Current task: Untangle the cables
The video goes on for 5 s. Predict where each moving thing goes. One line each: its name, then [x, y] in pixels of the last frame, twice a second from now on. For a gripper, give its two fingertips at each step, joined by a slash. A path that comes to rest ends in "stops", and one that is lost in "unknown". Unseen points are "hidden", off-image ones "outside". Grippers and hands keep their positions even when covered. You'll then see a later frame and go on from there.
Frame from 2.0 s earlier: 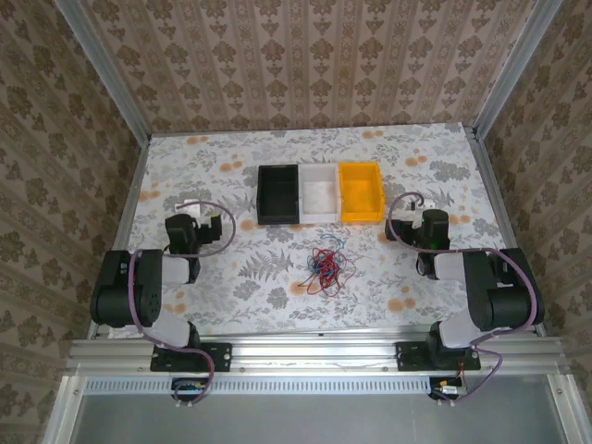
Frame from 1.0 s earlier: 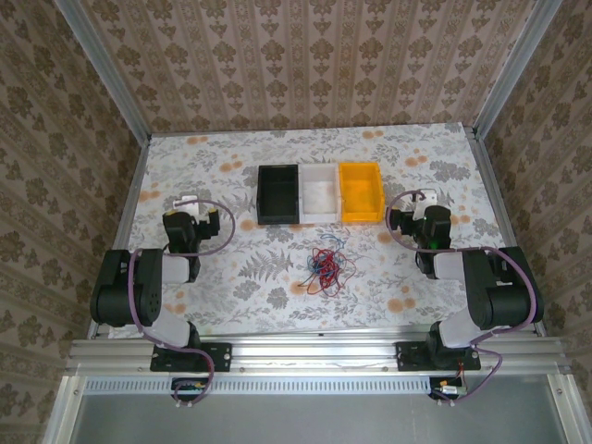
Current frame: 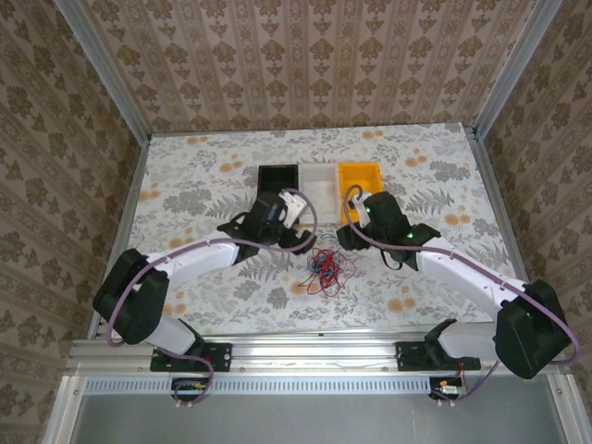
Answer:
red cable: [333, 271] [333, 271] [334, 269] [342, 256] [363, 215] [368, 190] [374, 164] [368, 169] [357, 190] [357, 197] [357, 197]
red cable: [326, 266] [326, 266] [327, 267] [329, 265] [329, 264] [325, 260] [322, 257] stops
robot's left gripper: [285, 216]/[310, 234] [294, 235]/[316, 255] [310, 230]/[329, 251] [314, 239]/[330, 257] [314, 239]/[329, 255] [304, 240]/[324, 259] [299, 228]/[323, 247] [281, 205]/[310, 216] [268, 211]/[299, 218] [272, 218]/[301, 227] [272, 222]/[300, 231]
robot's right gripper: [342, 232]/[361, 224] [340, 260]/[350, 256] [346, 248]/[346, 248] [359, 214]/[359, 214] [397, 170]/[397, 170] [430, 128]/[430, 128] [418, 114]/[418, 114] [382, 139]/[382, 139] [365, 168]/[365, 168] [360, 166]/[376, 169] [315, 227]/[326, 222]

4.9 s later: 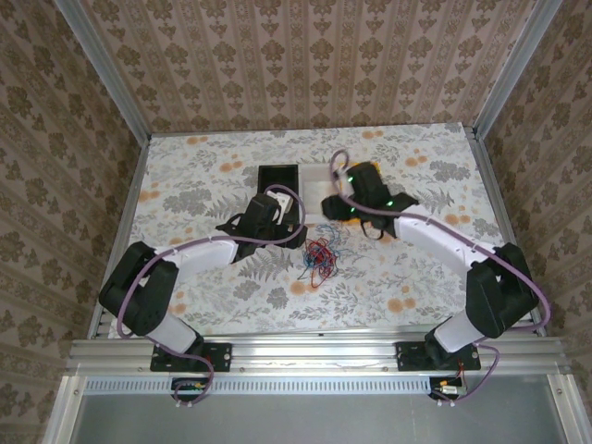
red cable: [321, 261] [321, 261] [322, 262] [322, 263] [323, 264] [323, 265] [324, 265] [324, 261] [325, 249] [324, 241] [318, 239]
red cable: [320, 255] [321, 257] [321, 258] [322, 258] [322, 259] [322, 261] [323, 262] [324, 257] [326, 246] [325, 238] [319, 236]
red cable: [321, 264] [321, 264] [321, 265] [322, 265] [322, 266] [322, 268] [323, 268] [323, 264] [323, 253] [321, 245] [314, 243]
blue cables: [323, 251] [322, 253] [322, 254] [321, 255] [321, 256] [321, 257] [321, 258] [322, 254] [324, 244] [327, 237] [328, 235]
black cable: [320, 258] [320, 258] [320, 259] [321, 260] [321, 261] [322, 262] [322, 263] [322, 258] [323, 248] [323, 240] [317, 239]
robot's left gripper: [273, 221]/[301, 230] [271, 223]/[297, 230] [261, 229]/[288, 234] [260, 228]/[287, 233] [260, 226]/[287, 231] [253, 227]/[281, 229] [242, 225]/[271, 225] [247, 227]/[275, 228] [288, 233]/[311, 248] [311, 227]/[328, 240] [318, 236]/[318, 236]
robot's right gripper: [327, 205]/[341, 202] [316, 248]/[325, 242] [311, 245]/[321, 240] [304, 242]/[314, 237] [308, 244]/[318, 239] [301, 245]/[310, 239] [303, 251]/[308, 247] [308, 244]/[308, 244] [315, 220]/[315, 220] [326, 213]/[326, 213] [349, 193]/[349, 193]

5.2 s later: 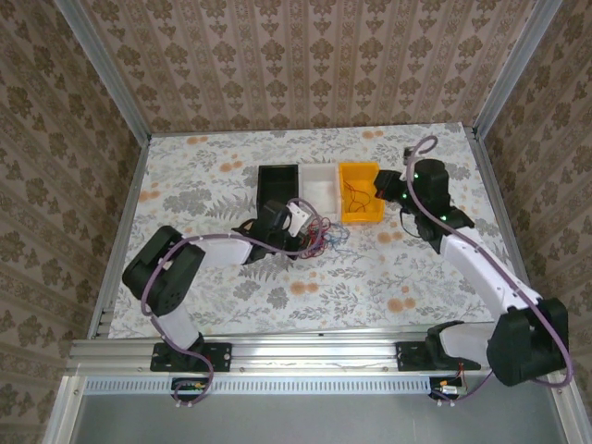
red cable: [314, 239] [306, 242] [307, 249] [307, 255] [305, 260] [306, 261] [323, 245] [340, 232] [350, 227] [316, 247] [329, 255]
red cable: [314, 237] [307, 241] [307, 250] [307, 257] [304, 262] [304, 263] [311, 254] [318, 243] [321, 235] [302, 230] [312, 235]
red cable: [310, 243] [302, 247] [302, 254] [302, 261] [300, 265] [300, 265] [307, 257] [313, 248] [314, 243] [291, 238] [301, 242]
blue cables: [327, 236] [320, 241] [321, 247] [320, 254] [317, 259] [318, 261] [324, 255] [330, 246] [332, 238] [308, 235] [313, 242]
black cable: [313, 239] [306, 243] [306, 250] [306, 256] [303, 260] [303, 261] [310, 253] [315, 243] [317, 237] [295, 234] [305, 239]
robot's left gripper: [307, 240]/[307, 240] [299, 246]/[299, 246] [303, 253]/[303, 253] [299, 257]/[299, 257] [299, 259]/[299, 259] [298, 258]/[298, 258] [300, 254]/[300, 254] [303, 243]/[303, 243] [302, 235]/[302, 235] [279, 234]/[279, 234] [295, 240]/[295, 240]
robot's right gripper: [378, 174]/[378, 174] [364, 177]/[370, 178] [311, 227]/[321, 224] [306, 238]/[315, 234] [306, 246]/[315, 241] [309, 247]/[313, 244] [340, 222]/[340, 222] [392, 204]/[392, 204] [413, 212]/[413, 212] [440, 208]/[440, 208] [343, 231]/[354, 228]

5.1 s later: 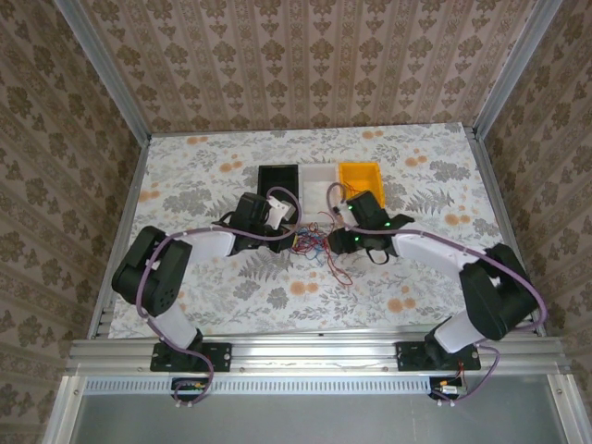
red cable: [331, 256] [331, 256] [331, 257] [350, 234] [352, 233] [345, 236] [340, 238] [361, 227] [378, 222] [368, 218] [361, 219]
red cable: [314, 236] [314, 237] [314, 237] [320, 233] [321, 234] [322, 234] [323, 234] [322, 234] [323, 235] [327, 237] [327, 238]
red cable: [303, 243] [303, 243] [304, 243] [310, 238] [311, 239] [313, 240] [314, 239] [314, 238] [316, 238] stops
black cable: [307, 241] [307, 241] [308, 241] [314, 236] [314, 237] [314, 238] [315, 239] [320, 235] [327, 233] [321, 236] [319, 236]
robot's left gripper: [295, 238]/[295, 238] [294, 238]/[294, 238] [294, 238]/[294, 238] [295, 230]/[295, 230] [299, 232]/[299, 232] [299, 245]/[301, 246] [307, 247]/[307, 247] [284, 227]/[284, 227] [282, 238]/[287, 240] [312, 206]/[326, 219] [326, 208]/[338, 220]
robot's right gripper: [333, 242]/[344, 238] [325, 257]/[333, 252] [329, 254]/[329, 254] [367, 229]/[367, 229] [372, 228]/[372, 228] [354, 226]/[354, 226] [345, 229]/[345, 229] [398, 215]/[398, 215] [414, 220]/[414, 220] [380, 218]/[380, 218] [366, 214]/[366, 214]

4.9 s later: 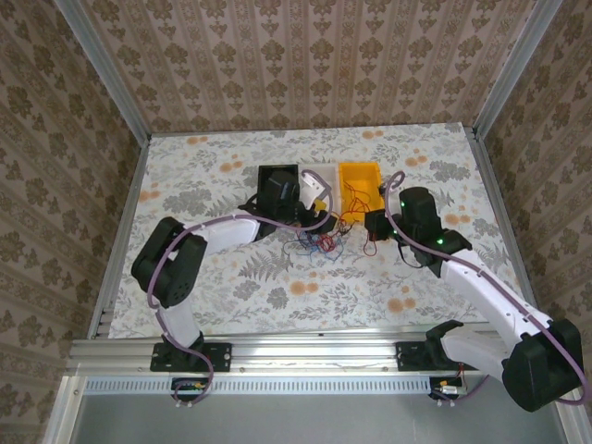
red cable: [361, 221] [364, 211] [363, 210] [364, 215] [365, 221] [366, 225] [372, 209] [367, 189] [360, 191] stops
black cable: [319, 237] [317, 235] [314, 233] [312, 231] [312, 229] [312, 227] [307, 228] [303, 230] [304, 231] [304, 232] [302, 236]
robot's left gripper: [326, 207]/[337, 219] [322, 210]/[334, 222] [337, 208]/[341, 211] [336, 205]/[336, 205] [329, 197]/[329, 197] [335, 200]/[335, 200] [308, 204]/[308, 204] [302, 209]/[302, 209] [303, 209]/[303, 209] [306, 212]/[306, 212] [296, 231]/[296, 231]
robot's right gripper: [366, 215]/[366, 215] [374, 207]/[374, 207] [372, 207]/[372, 207] [374, 214]/[374, 214] [377, 218]/[377, 218] [370, 226]/[370, 226] [392, 200]/[392, 200] [376, 179]/[376, 179] [362, 180]/[369, 180] [358, 175]/[371, 175] [335, 227]/[346, 225]

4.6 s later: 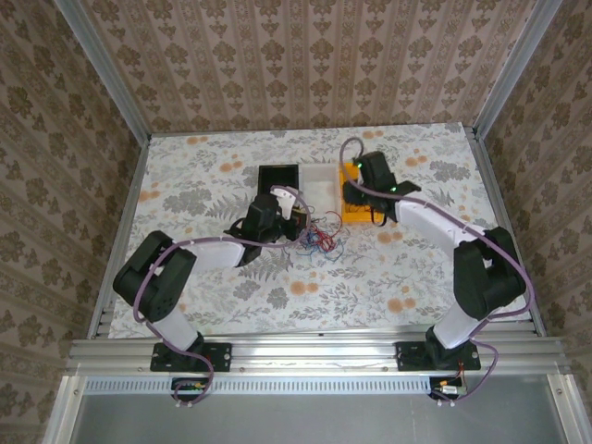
red cable: [327, 236] [324, 238] [324, 238] [327, 235] [352, 217] [353, 222] [362, 209] [370, 201] [396, 196] [433, 194] [453, 183]
red cable: [319, 238] [317, 239] [316, 239] [319, 237] [339, 228] [343, 232] [345, 233] [347, 232] [332, 238] [314, 237] [300, 236]
blue cables: [320, 244] [318, 247] [318, 248] [320, 248] [328, 240] [329, 241] [333, 242] [334, 243] [341, 244] [327, 238] [312, 228]
black cable: [304, 232] [301, 237] [300, 240] [302, 239] [310, 234] [314, 236] [321, 237] [325, 237] [334, 233] [324, 226] [306, 218]
robot's left gripper: [305, 214]/[305, 214] [296, 235]/[296, 235] [295, 241]/[295, 241] [289, 241]/[289, 241] [265, 239]/[265, 239] [295, 225]/[315, 240] [339, 222]/[349, 234] [343, 232]/[345, 235] [320, 240]/[320, 240] [296, 240]/[296, 240] [286, 236]/[286, 236]
robot's right gripper: [349, 190]/[361, 189] [335, 230]/[346, 227] [336, 226]/[342, 225] [352, 208]/[352, 208] [399, 172]/[399, 172] [375, 180]/[375, 180] [381, 175]/[381, 175] [400, 170]/[400, 170] [462, 154]/[462, 154] [494, 160]/[494, 160] [511, 164]/[511, 164]

